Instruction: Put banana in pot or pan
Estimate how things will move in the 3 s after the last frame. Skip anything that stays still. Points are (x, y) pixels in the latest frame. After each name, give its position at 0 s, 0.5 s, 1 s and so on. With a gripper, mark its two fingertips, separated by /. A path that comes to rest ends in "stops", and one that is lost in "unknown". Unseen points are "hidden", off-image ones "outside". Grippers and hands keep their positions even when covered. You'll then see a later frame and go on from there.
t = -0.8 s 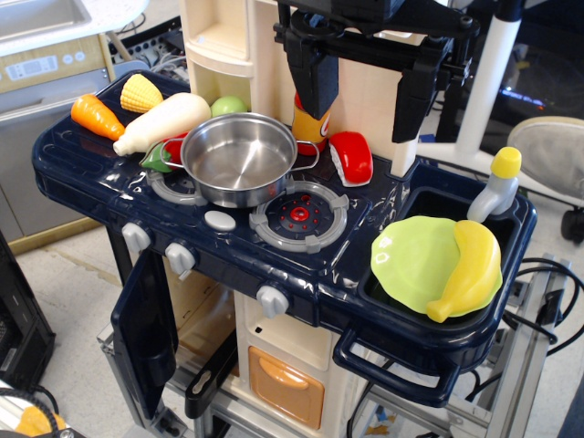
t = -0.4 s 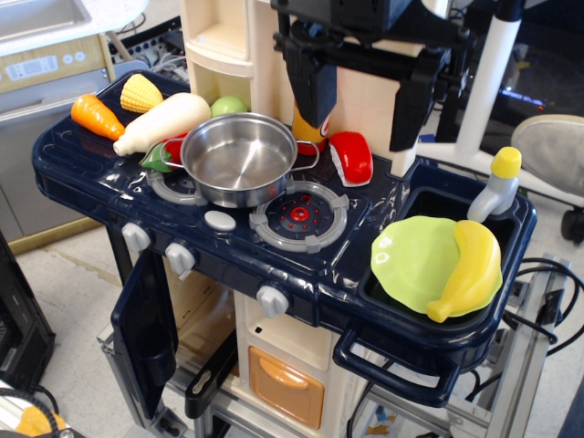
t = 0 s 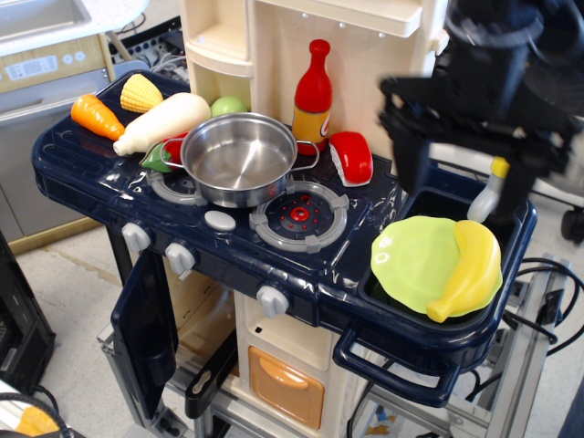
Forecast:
yellow toy banana: (470, 272) (468, 273) (465, 273) (458, 271) (433, 258) (320, 158) (257, 157)
light green plate: (435, 266) (439, 257) (444, 249) (448, 243) stops
black robot gripper: (410, 190)/(502, 217) (420, 219)/(500, 244) (431, 249)/(499, 271) (435, 270)/(492, 289) (412, 255)/(466, 273) (307, 151)/(351, 174) (242, 119)/(285, 148)

